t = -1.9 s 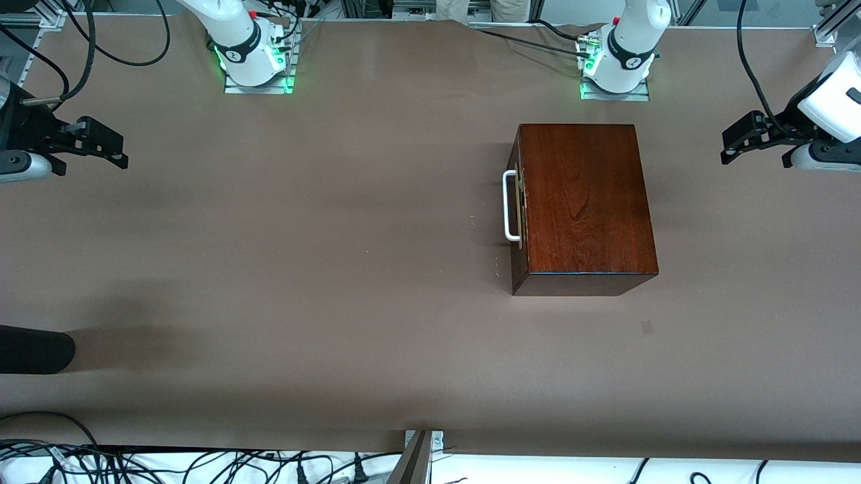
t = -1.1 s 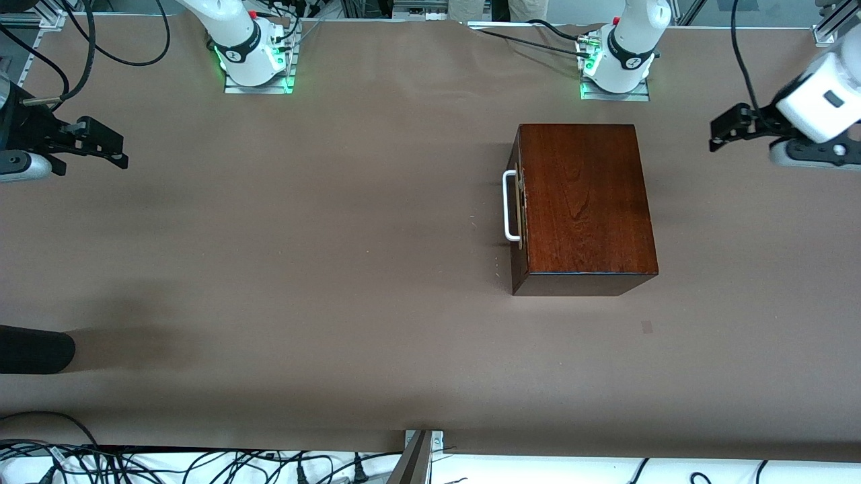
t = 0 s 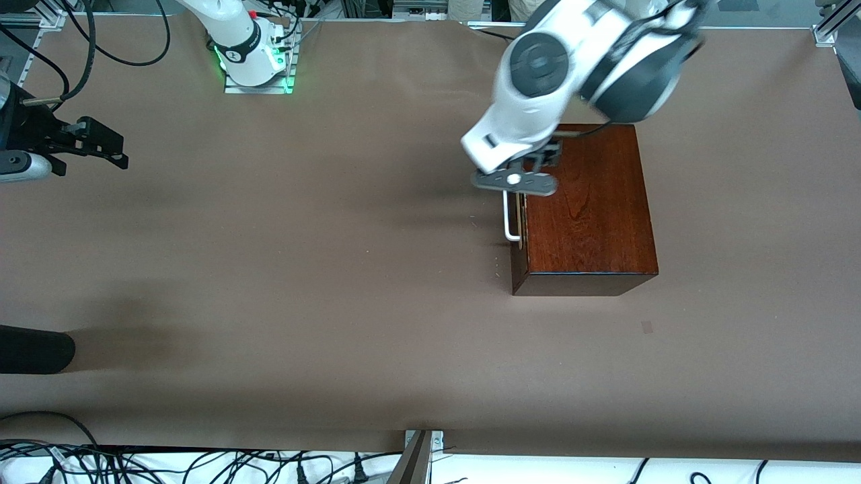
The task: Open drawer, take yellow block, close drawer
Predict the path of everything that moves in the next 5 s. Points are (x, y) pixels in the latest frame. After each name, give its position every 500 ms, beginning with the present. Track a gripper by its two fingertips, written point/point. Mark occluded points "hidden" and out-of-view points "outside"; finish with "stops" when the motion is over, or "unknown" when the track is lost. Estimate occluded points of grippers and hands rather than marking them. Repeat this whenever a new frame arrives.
wooden drawer with white handle: (568, 206) (568, 206) (568, 206) (568, 206) (559, 206) (545, 206) (527, 206) (518, 206) stops
yellow block: hidden hidden hidden hidden hidden (511, 194) (498, 194) (488, 194) stops
robot's left gripper: (488, 160)/(534, 165) (473, 186)/(512, 191) (475, 189)/(512, 194) (474, 195)/(510, 198) (466, 204)/(502, 205) (446, 204)/(482, 204) (416, 198)/(454, 201) (429, 186)/(472, 186) (543, 208)/(594, 198) (638, 221)/(695, 216) (683, 219)/(739, 220)
robot's right gripper: (66, 170)/(123, 164) (67, 170)/(124, 164) (67, 170)/(124, 164) (67, 170)/(124, 164) (67, 170)/(125, 164) (68, 170)/(125, 164) (68, 170)/(125, 164) (71, 170)/(128, 163) (105, 170)/(159, 159) (174, 171)/(227, 151) (305, 182)/(348, 154)

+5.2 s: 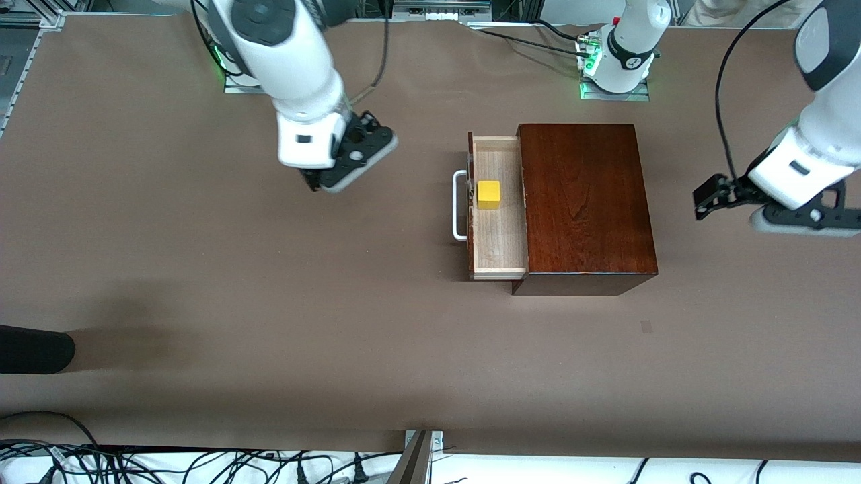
yellow block: (488, 194) (488, 194) (488, 194) (488, 194) (488, 194) (488, 194) (488, 194) (487, 194) (480, 186) (465, 165) (378, 185)
robot's left gripper: (702, 213)/(758, 216) (705, 191)/(760, 193) (697, 184)/(751, 187) (698, 185)/(752, 188) (697, 187)/(751, 190) (698, 190)/(752, 193) (699, 190)/(753, 194) (698, 190)/(753, 194) (698, 191)/(752, 195) (698, 191)/(752, 195) (660, 179)/(713, 188)
robot's right gripper: (335, 188)/(373, 159) (429, 193)/(451, 158) (470, 188)/(483, 154) (481, 194)/(486, 160) (485, 197)/(489, 163) (487, 205)/(488, 172) (487, 208)/(489, 175) (487, 205)/(488, 186) (484, 199)/(485, 179) (465, 172)/(472, 151) (359, 193)/(381, 173)

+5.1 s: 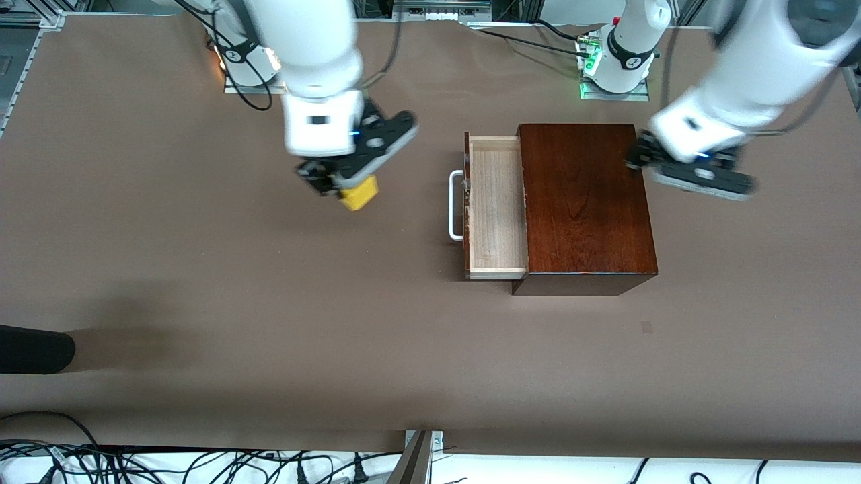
wooden drawer with white handle: (514, 206) (514, 206) (514, 206) (514, 206) (514, 206) (524, 206) (555, 206) (564, 206) stops
yellow block: (358, 191) (239, 214) (223, 214) (212, 212) (216, 214) (234, 220) (243, 221) stops
robot's left gripper: (635, 172)/(687, 184) (499, 144)/(539, 169) (414, 146)/(443, 178) (407, 156)/(416, 194) (423, 175)/(418, 211) (458, 175)/(456, 211) (490, 178)/(492, 216) (495, 181)/(498, 219) (493, 186)/(497, 227) (553, 203)/(569, 249) (659, 204)/(694, 244)
robot's right gripper: (337, 195)/(361, 176) (220, 216)/(251, 202) (160, 212)/(187, 204) (182, 210)/(207, 206) (207, 214)/(230, 213) (221, 221)/(243, 219) (231, 221)/(252, 220) (236, 222)/(256, 220) (213, 226)/(250, 223) (162, 201)/(208, 199) (102, 171)/(152, 168)

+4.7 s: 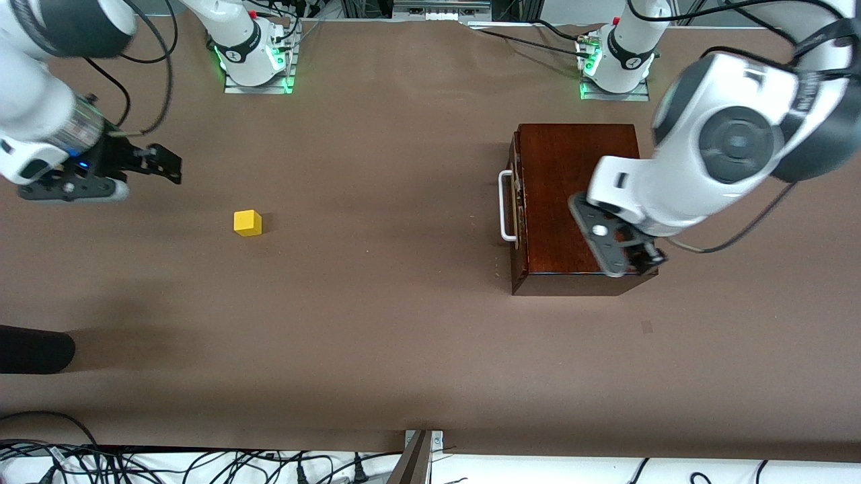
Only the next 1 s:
robot's left gripper: (600, 215)/(625, 261) (695, 195)/(738, 225) (734, 160)/(790, 169)
robot's right gripper: (127, 182)/(177, 180) (104, 167)/(154, 163) (110, 164)/(161, 159)

